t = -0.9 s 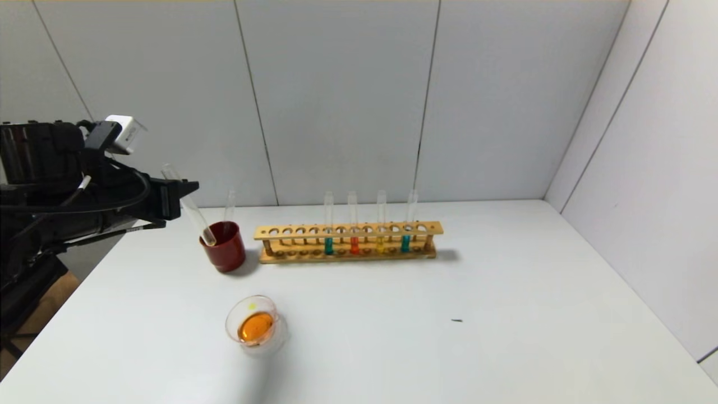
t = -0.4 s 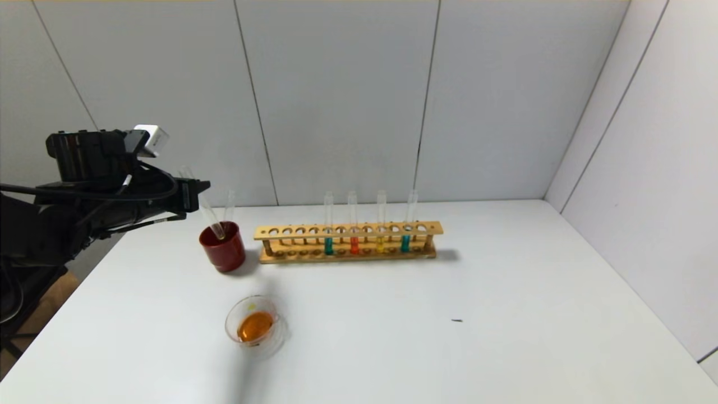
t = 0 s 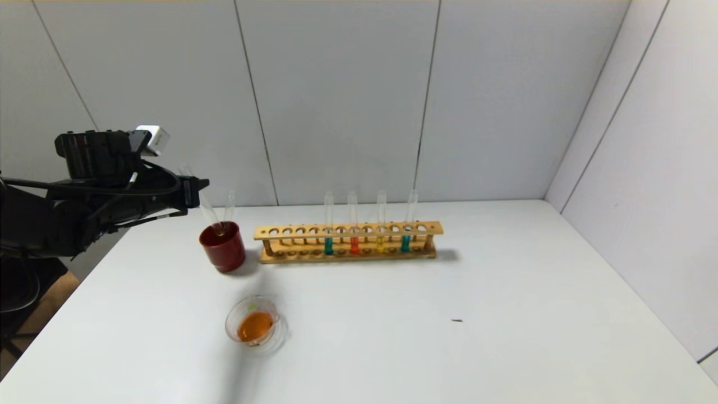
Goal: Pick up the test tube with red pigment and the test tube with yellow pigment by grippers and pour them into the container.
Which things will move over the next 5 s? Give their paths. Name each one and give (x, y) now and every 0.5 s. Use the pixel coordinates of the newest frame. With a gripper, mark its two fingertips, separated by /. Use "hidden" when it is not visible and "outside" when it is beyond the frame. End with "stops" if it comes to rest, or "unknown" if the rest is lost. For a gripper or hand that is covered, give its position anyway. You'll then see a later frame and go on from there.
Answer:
empty clear glass test tube: (204, 203) (203, 214) (209, 223) (214, 225) (220, 226) stops
robot's left gripper: (201, 184)/(207, 184) (198, 194)/(205, 194) (203, 202)/(209, 202) (204, 204)/(212, 204) (193, 203)/(225, 204) (184, 193)/(224, 194) (100, 146)/(159, 149) outside/(9, 301) outside outside outside

